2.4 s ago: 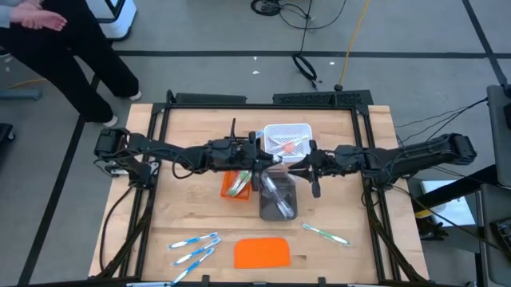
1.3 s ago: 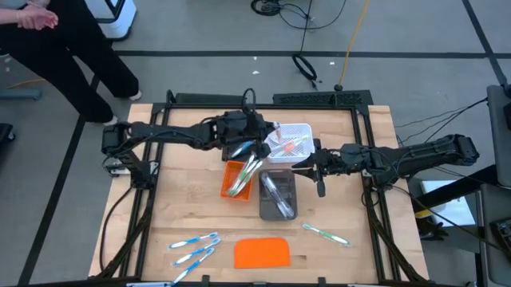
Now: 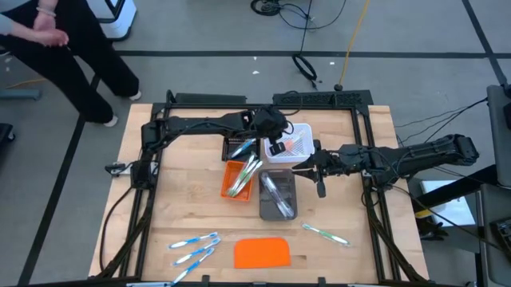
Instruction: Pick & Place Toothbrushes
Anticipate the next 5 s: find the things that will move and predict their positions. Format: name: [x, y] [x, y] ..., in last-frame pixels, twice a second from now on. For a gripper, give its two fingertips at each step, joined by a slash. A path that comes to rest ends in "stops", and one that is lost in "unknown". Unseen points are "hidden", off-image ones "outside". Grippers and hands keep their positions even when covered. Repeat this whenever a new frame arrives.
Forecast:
blue and white toothbrush: [193, 240] [193, 240] [193, 240] [193, 240] [193, 240] [193, 240] [193, 240] [193, 240] [193, 239] [191, 231] [205, 207]
robot's left gripper: [283, 128]/[284, 130] [283, 126]/[286, 134] [278, 126]/[281, 137] [247, 145]/[250, 155] [224, 178]/[226, 189] [199, 206]/[203, 217] [194, 228]/[197, 239] [187, 234]/[191, 245] [187, 236]/[189, 241] [185, 233]/[186, 233] [199, 213]/[199, 213]

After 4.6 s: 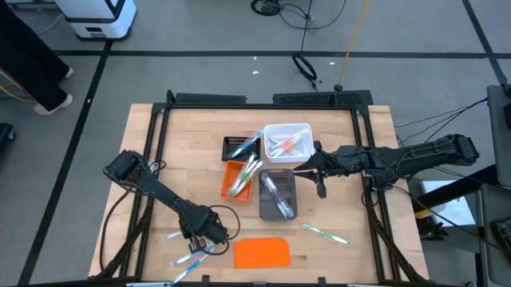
blue and white toothbrush: [191, 230] [208, 202] [227, 188] [245, 174] [259, 167] [268, 169] [272, 170] [273, 168] [273, 156] [264, 134] [252, 134]
robot's left gripper: [183, 230]/[183, 230] [207, 208]/[207, 208] [241, 183]/[241, 183] [256, 166]/[256, 167] [266, 167]/[266, 168] [276, 169]/[276, 169] [277, 169]/[277, 170] [276, 168]/[276, 170] [262, 164]/[263, 171] [258, 173]/[259, 180] [256, 175]/[257, 182]
robot's right gripper: [294, 173]/[294, 170] [293, 173]/[293, 170] [287, 172]/[286, 168] [278, 174]/[277, 171] [274, 172]/[274, 166] [274, 169]/[274, 158] [274, 164]/[274, 157] [274, 163]/[274, 163] [275, 150]/[275, 150] [267, 128]/[267, 128] [247, 126]/[247, 125]

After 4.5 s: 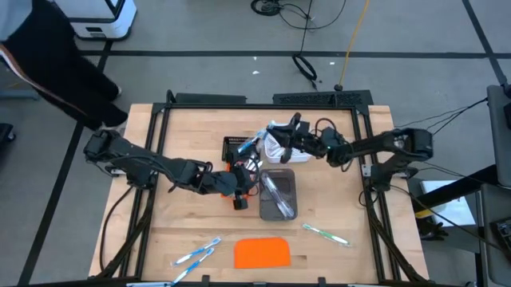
blue and white toothbrush: [264, 134] [252, 134] [240, 134] [236, 138] [235, 140] [236, 143] [243, 147] stops
robot's right gripper: [267, 128]/[267, 128] [247, 126]/[247, 125] [239, 124]/[239, 124] [237, 130]/[237, 130] [235, 134]/[237, 132] [234, 138]/[236, 132] [235, 138]/[238, 130] [244, 139]/[246, 130] [270, 159]/[271, 149] [292, 190]/[292, 180] [309, 222]/[309, 212]

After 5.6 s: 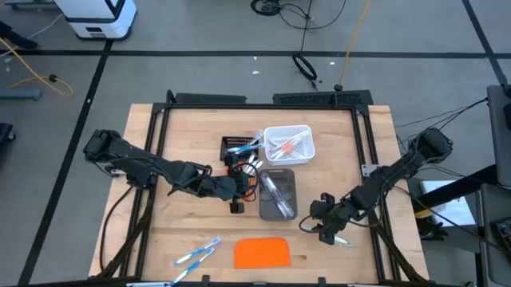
green and white toothbrush: [326, 234] [326, 234] [326, 232] [322, 226] [308, 210] [297, 192] [287, 180] [280, 175] [278, 172] [274, 172] [265, 171]
robot's left gripper: [255, 177]/[256, 184] [256, 176]/[257, 183] [256, 176]/[257, 183] [257, 173]/[258, 180] [263, 172]/[264, 179] [267, 170]/[268, 177] [272, 169]/[273, 177] [273, 166]/[274, 174] [280, 163]/[282, 175] [283, 169]/[283, 171] [282, 170]/[282, 170]
robot's right gripper: [312, 230]/[313, 220] [310, 232]/[311, 222] [311, 227]/[311, 227] [310, 227]/[310, 227] [299, 207]/[299, 207] [292, 185]/[292, 185] [289, 172]/[289, 172] [282, 164]/[282, 164] stops

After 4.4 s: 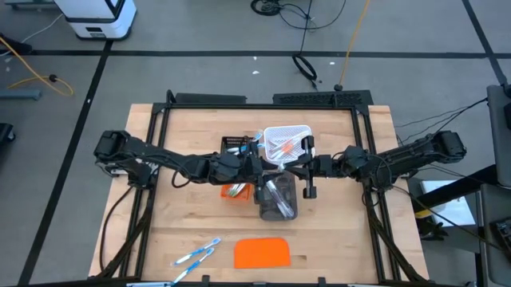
green and white toothbrush: [276, 172] [267, 171] [258, 170] [250, 169] [244, 168] [242, 169] [240, 171] stops
robot's left gripper: [283, 167]/[284, 173] [282, 170]/[283, 170] [270, 166]/[270, 166] [250, 167]/[250, 168] [244, 172]/[244, 172] [240, 175]/[240, 176] [237, 176]/[239, 178] [236, 175]/[240, 180] [228, 206]/[230, 213] [207, 229]/[209, 236] [198, 235]/[202, 241]

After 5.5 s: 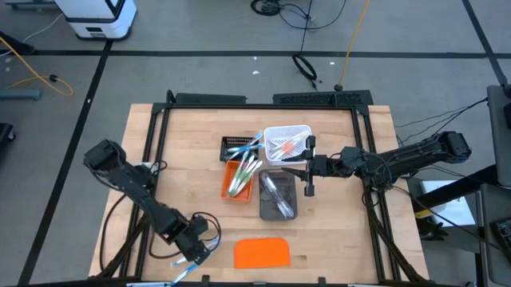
blue and white toothbrush: [197, 252] [199, 254] [199, 253] [198, 248] [208, 229] [229, 198] [250, 178] [261, 170] [270, 163] stops
robot's left gripper: [194, 246]/[199, 252] [194, 250]/[199, 255] [194, 252]/[197, 255] [196, 250]/[196, 251] [209, 233]/[209, 233] [234, 199]/[234, 199] [259, 174]/[259, 174] [264, 167]/[264, 167] [270, 165]/[270, 165] [270, 164]/[270, 165] [266, 158]/[267, 163]
robot's right gripper: [281, 167]/[282, 161] [281, 167]/[282, 161] [281, 167]/[282, 161] [281, 168]/[281, 162] [281, 168]/[281, 161] [281, 168]/[281, 162] [281, 169]/[281, 162] [271, 164]/[272, 158] [268, 165]/[268, 159] [268, 161]/[268, 161] [270, 157]/[270, 157]

